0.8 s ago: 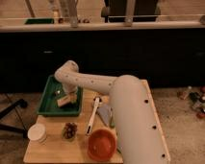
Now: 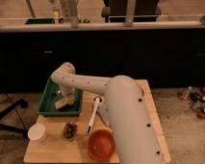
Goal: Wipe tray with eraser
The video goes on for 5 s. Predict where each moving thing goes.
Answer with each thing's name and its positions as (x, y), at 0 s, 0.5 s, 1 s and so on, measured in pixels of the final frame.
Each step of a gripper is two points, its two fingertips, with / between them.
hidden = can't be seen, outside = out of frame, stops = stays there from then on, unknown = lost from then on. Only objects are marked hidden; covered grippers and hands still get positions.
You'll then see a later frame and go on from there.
beige block eraser: (64, 103) (63, 103) (63, 103) (65, 102) (66, 99) (61, 100) (62, 101) (67, 100) (63, 97) (60, 100) (62, 100)
robot's right gripper: (69, 101)/(68, 100) (68, 101)/(67, 100) (67, 101)/(67, 100) (69, 100)/(69, 99) (71, 96)/(71, 96) (66, 96)/(65, 95) (64, 101)/(64, 100) (71, 98)/(71, 97) (68, 94)/(67, 94) (63, 98)/(63, 98) (67, 103)/(66, 102)

